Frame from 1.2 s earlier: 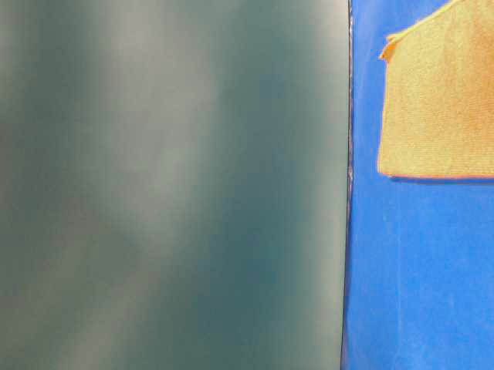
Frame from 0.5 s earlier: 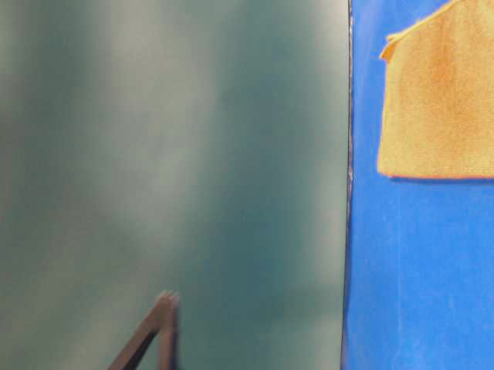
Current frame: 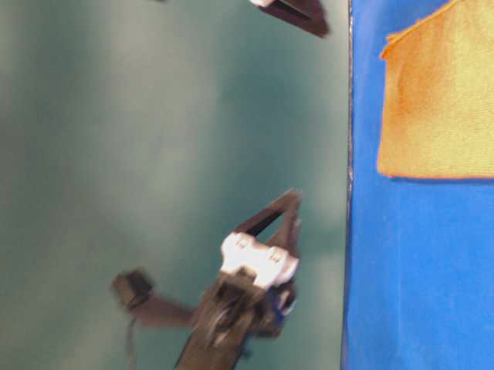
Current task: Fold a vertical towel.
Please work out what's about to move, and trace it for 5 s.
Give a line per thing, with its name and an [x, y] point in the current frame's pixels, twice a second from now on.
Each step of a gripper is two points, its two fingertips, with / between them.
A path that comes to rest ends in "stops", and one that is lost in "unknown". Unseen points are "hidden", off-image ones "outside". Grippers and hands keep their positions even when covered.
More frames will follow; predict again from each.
orange towel: [443, 97] [443, 97] [442, 95] [432, 100] [417, 104] [402, 103] [413, 97] [447, 88] [452, 86] [452, 88] [452, 91]
left gripper: [299, 193]/[293, 190] [374, 162]/[369, 158] [393, 161]/[388, 157] [371, 167]/[366, 164] [339, 170]/[333, 167] [311, 169]/[305, 166] [343, 168]/[336, 164] [436, 167]/[428, 161] [477, 156]/[459, 154] [459, 162]/[426, 164] [415, 178]/[382, 177]
right gripper: [323, 37]/[327, 32] [386, 51]/[390, 45] [394, 52]/[398, 46] [371, 57]/[375, 52] [337, 62]/[341, 56] [307, 54]/[311, 49] [332, 30]/[337, 25] [407, 3]/[413, 1] [438, 2]/[445, 0] outside outside

